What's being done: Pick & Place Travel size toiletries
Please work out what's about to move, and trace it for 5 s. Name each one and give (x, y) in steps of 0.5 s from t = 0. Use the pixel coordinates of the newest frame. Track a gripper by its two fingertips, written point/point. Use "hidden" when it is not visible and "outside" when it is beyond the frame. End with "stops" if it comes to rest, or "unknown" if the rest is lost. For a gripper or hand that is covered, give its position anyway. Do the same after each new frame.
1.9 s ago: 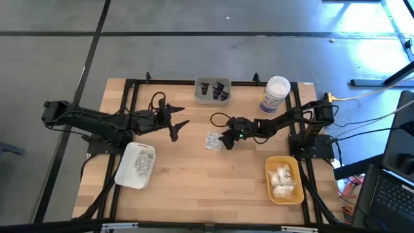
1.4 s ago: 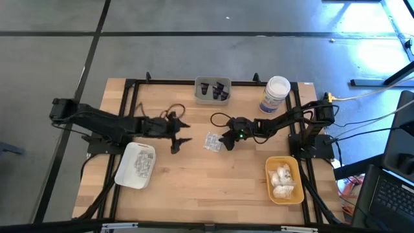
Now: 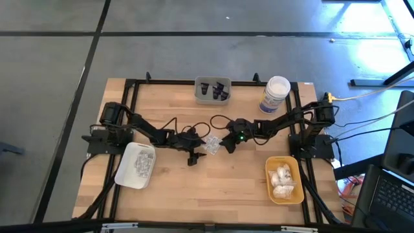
robot's left gripper: (206, 144)/(207, 155) (206, 141)/(207, 151) (205, 137)/(207, 148) stops
robot's right gripper: (221, 148)/(224, 144) (221, 149)/(223, 145) (221, 151)/(223, 148) (221, 151)/(223, 148) (223, 154)/(224, 152) (228, 158)/(228, 154) (225, 154)/(224, 150) (222, 154)/(221, 146) (223, 151)/(222, 145) (223, 155)/(221, 149) (224, 149)/(223, 144)

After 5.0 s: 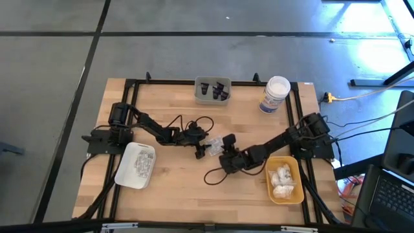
silver blister pack: (217, 150) (216, 149) (215, 148) (214, 147) (213, 147) (212, 146) (208, 147) (205, 147) stops
silver blister pack: (214, 143) (213, 142) (211, 141) (210, 141) (211, 141) (211, 141) (208, 143) stops
robot's left gripper: (207, 138)/(209, 148) (207, 139)/(209, 148) (208, 139)/(210, 149) (208, 140)/(210, 150) (208, 141)/(210, 151) (208, 141)/(210, 151) (203, 139)/(203, 150) (205, 141)/(204, 153) (210, 145)/(209, 157) (210, 145)/(210, 154) (210, 149)/(210, 151)
robot's right gripper: (224, 149)/(223, 144) (223, 146)/(223, 141) (223, 146)/(222, 142) (221, 145)/(220, 140) (219, 145)/(219, 142) (219, 145)/(218, 145) (221, 150)/(221, 150) (221, 154)/(221, 154) (218, 150)/(218, 150) stops

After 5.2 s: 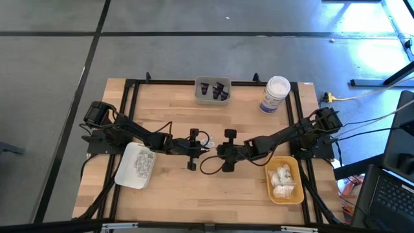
silver blister pack: (205, 146) (204, 146) (201, 146) (177, 153) (155, 158) (144, 160) (144, 163) stops
robot's left gripper: (210, 149)/(210, 150) (210, 150)/(210, 151) (202, 148)/(202, 148) (177, 154)/(177, 154) (148, 156)/(148, 156) (136, 157)/(136, 157) (136, 156)/(136, 156) (143, 154)/(143, 154) (141, 159)/(141, 159) (140, 163)/(140, 164) (138, 165)/(137, 172)
robot's right gripper: (217, 148)/(217, 148) (216, 149)/(217, 149) (225, 151)/(226, 143) (227, 150)/(229, 141) (227, 148)/(229, 142) (227, 147)/(228, 142) (226, 148)/(227, 142) stops

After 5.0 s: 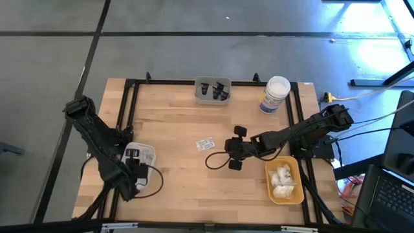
robot's left gripper: (138, 166)/(137, 173) (160, 161)/(159, 168) (178, 140)/(179, 146) (187, 132)/(188, 139) (191, 128)/(192, 134) (192, 131)/(193, 137) (195, 132)/(196, 138) (197, 136)/(199, 141) (198, 139)/(200, 144) stops
robot's right gripper: (225, 149)/(226, 145) (222, 150)/(223, 145) (219, 152)/(219, 144) (218, 156)/(217, 145) (214, 149)/(214, 140) (214, 144)/(214, 137) (214, 144)/(214, 140) (213, 146)/(214, 139) (213, 146)/(214, 139) (213, 146)/(213, 140) (212, 148)/(212, 143)

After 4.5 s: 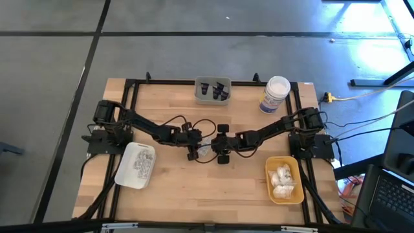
silver blister pack: (205, 148) (206, 149) (206, 150) (207, 152) (208, 156) (209, 160) (209, 164) (208, 166) (207, 166) stops
robot's left gripper: (200, 140)/(201, 146) (200, 140)/(201, 145) (200, 140)/(201, 145) (195, 140)/(195, 145) (190, 142)/(189, 148) (193, 145)/(193, 151) (199, 151)/(198, 158) (202, 160)/(200, 166) (203, 164)/(201, 171) (204, 163)/(202, 169) (203, 168)/(202, 170)
robot's right gripper: (213, 146)/(213, 140) (212, 148)/(212, 143) (212, 147)/(212, 146) (212, 150)/(212, 150) (213, 153)/(213, 153) (214, 160)/(214, 160) (214, 162)/(214, 162) (212, 165)/(212, 165) (212, 164)/(212, 164) stops

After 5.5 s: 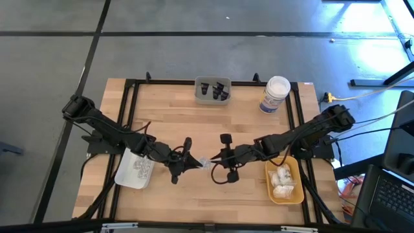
silver blister pack: (204, 164) (188, 165) (159, 171) (143, 171) (140, 168) (138, 166) hidden hidden hidden hidden (142, 166)
robot's left gripper: (203, 167)/(203, 167) (188, 167)/(188, 167) (155, 175)/(155, 175) (139, 175)/(139, 175) (142, 169)/(142, 169) (134, 164)/(135, 164) (134, 160)/(134, 160) (137, 161)/(137, 161) (140, 159)/(144, 161) (144, 159)/(149, 164) (180, 144)/(181, 147)
robot's right gripper: (211, 162)/(210, 160) (224, 159)/(224, 149) (226, 156)/(227, 147) (226, 152)/(227, 145) (226, 151)/(227, 144) (226, 151)/(227, 144) (226, 150)/(226, 145) (226, 150)/(227, 145) (226, 151)/(227, 145) (227, 154)/(227, 150) (223, 153)/(223, 153)

